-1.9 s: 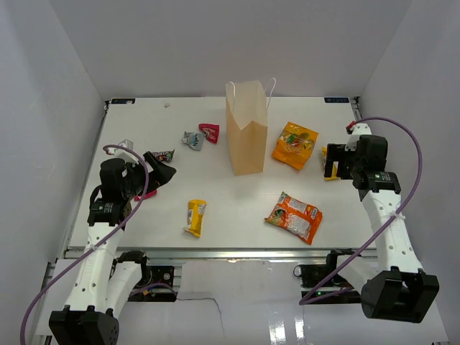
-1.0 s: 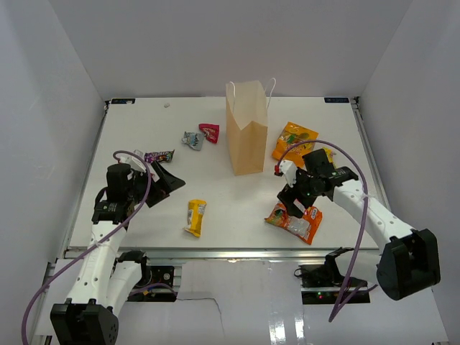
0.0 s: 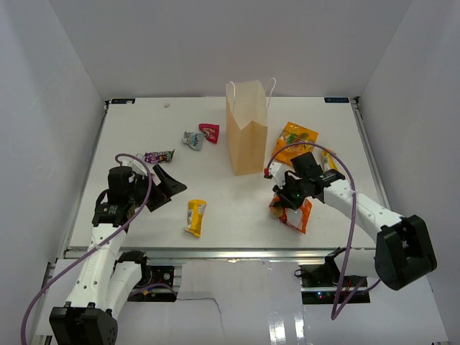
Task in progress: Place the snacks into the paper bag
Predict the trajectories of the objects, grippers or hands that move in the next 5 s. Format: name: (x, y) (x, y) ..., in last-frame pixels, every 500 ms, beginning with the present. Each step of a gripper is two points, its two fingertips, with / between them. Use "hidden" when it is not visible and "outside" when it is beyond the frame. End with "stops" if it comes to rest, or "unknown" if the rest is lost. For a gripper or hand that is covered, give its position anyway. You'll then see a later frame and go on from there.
red-orange chip bag: (290, 211) (266, 145) (255, 108) (248, 102) hidden hidden hidden hidden hidden hidden hidden
yellow snack bar: (195, 218) (195, 218) (195, 218) (195, 218) (195, 218) (195, 218) (194, 218) (219, 148) (255, 98) (246, 97) hidden
brown paper bag: (247, 129) (247, 129) (243, 129) (244, 129) (238, 130) stops
robot's left gripper: (171, 198)/(185, 187) (171, 198)/(186, 187) (171, 198)/(186, 188) (171, 200)/(186, 189) (173, 202)/(188, 191) (184, 212)/(203, 206) (192, 214)/(198, 213) (222, 146)/(226, 145) (259, 86)/(264, 86) (241, 89)/(248, 89) (229, 87)/(250, 89)
robot's right gripper: (283, 205)/(284, 202) (264, 146)/(265, 143) (243, 62)/(245, 60) (242, 78)/(250, 69) (239, 82)/(248, 67) (275, 123)/(287, 105) (298, 163)/(311, 150) (301, 169)/(314, 158) (303, 169)/(316, 157) (304, 172)/(318, 160) (311, 168)/(328, 162)

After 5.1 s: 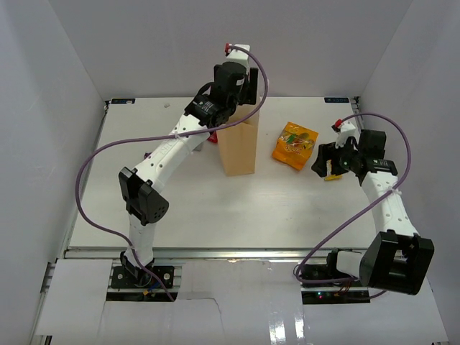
yellow snack bar: (331, 164) (331, 164) (331, 164) (322, 152) (265, 92) (239, 110) (230, 121) stops
small red snack packet: hidden (145, 188) (145, 188) (145, 188) (145, 188) (145, 188) (145, 188) (145, 188) (146, 187) (154, 177) (181, 155)
robot's left gripper: (230, 86)/(252, 88) (198, 111)/(222, 111) (180, 196)/(197, 189) (184, 197)/(201, 188) (184, 199)/(201, 190) (184, 202)/(199, 192) (162, 192)/(177, 181) (138, 182)/(157, 173) (141, 184)/(155, 180) (153, 182)/(155, 181) (192, 141)/(193, 140)
robot's right gripper: (313, 167)/(331, 162) (324, 162)/(343, 162) (325, 160)/(334, 160) (328, 151)/(329, 150) (260, 83)/(261, 82) (230, 83)/(235, 79) (248, 76)/(264, 60) (295, 162)/(309, 150) (297, 170)/(310, 157) stops

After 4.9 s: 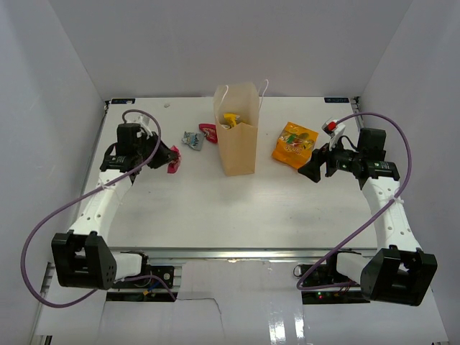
small red snack packet: (173, 160) (199, 145) (224, 130) hidden hidden hidden hidden hidden hidden hidden hidden
large orange candy pouch: (295, 145) (295, 145) (295, 145) (295, 145) (295, 145) (295, 145) (306, 128) (291, 93) (254, 57) (255, 59) (255, 44)
robot's left gripper: (176, 156)/(177, 155) (244, 96)/(245, 96) (243, 91)/(250, 90) (237, 80)/(256, 77) (197, 125)/(219, 123) (174, 171)/(194, 162) (175, 180)/(194, 170) (177, 178)/(195, 169) (178, 180)/(195, 170) stops
robot's right gripper: (298, 169)/(312, 157) (299, 169)/(313, 156) (300, 168)/(315, 156) (305, 154)/(324, 155) (301, 140)/(318, 149) (299, 143)/(306, 147) (316, 139)/(317, 139) (316, 82)/(317, 81) (259, 58)/(261, 57) (254, 69)/(257, 69) (255, 50)/(257, 50)

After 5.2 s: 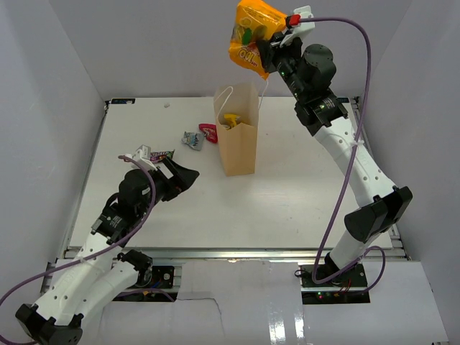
large orange candy pouch: (255, 38) (239, 58) (234, 72) (234, 76) (238, 105) (238, 127) stops
silver-blue snack packet: (193, 140) (193, 140) (193, 140) (193, 140) (193, 140) (193, 140) (193, 140) (193, 140) (192, 133) (186, 114) (205, 108)
robot's left gripper: (181, 182)/(197, 172) (182, 181)/(199, 172) (182, 180)/(199, 172) (182, 181)/(199, 172) (182, 181)/(198, 172) (186, 179)/(204, 168) (182, 160)/(193, 146) (184, 145)/(193, 133) (186, 141)/(188, 138) (172, 120)/(174, 119) (214, 91)/(216, 90)
robot's right gripper: (259, 41)/(261, 40) (243, 61)/(245, 60) (238, 74)/(240, 74) (238, 78)/(240, 77) (236, 82)/(247, 80) (228, 78)/(248, 65) (291, 134)/(308, 117) (303, 169)/(319, 156) stops

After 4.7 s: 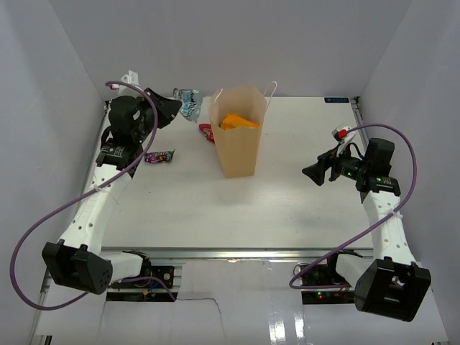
silver-blue snack packet: (188, 104) (218, 111) (242, 117) (247, 120) stops
small red snack packet: (209, 132) (209, 132) (209, 132) (209, 132) (209, 132) (209, 132) (208, 133) (206, 135) (199, 135) (190, 128) (228, 111)
robot's left gripper: (179, 103)/(181, 102) (231, 89)/(233, 89) (231, 79)/(248, 76) (179, 78)/(191, 69) (183, 118)/(193, 107) (198, 129)/(207, 120) (205, 135)/(214, 129) (206, 135)/(209, 132) (190, 132)/(191, 131) (178, 129)/(179, 129) (222, 114)/(223, 114)

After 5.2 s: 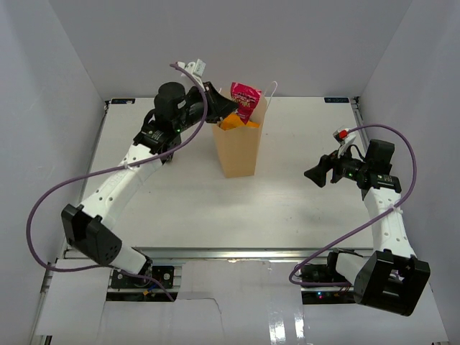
dark purple candy packet: (159, 157) (159, 157) (159, 157) (159, 157) (159, 157) (159, 157) (158, 146) (157, 129) (204, 89) (245, 90) (245, 108)
robot's left gripper: (236, 104)/(237, 104) (236, 97)/(247, 96) (217, 100)/(235, 100) (156, 164)/(165, 147) (160, 174)/(161, 155) (163, 167)/(163, 151) (162, 159)/(162, 155) (161, 133)/(162, 131) (209, 94)/(210, 94) (245, 93)/(247, 93) (242, 95)/(255, 99)
robot's right gripper: (305, 172)/(320, 161) (300, 176)/(312, 159) (272, 190)/(271, 164) (263, 173)/(267, 148) (283, 173)/(295, 154) (297, 180)/(313, 165) (299, 182)/(315, 167) (293, 182)/(306, 164) stops

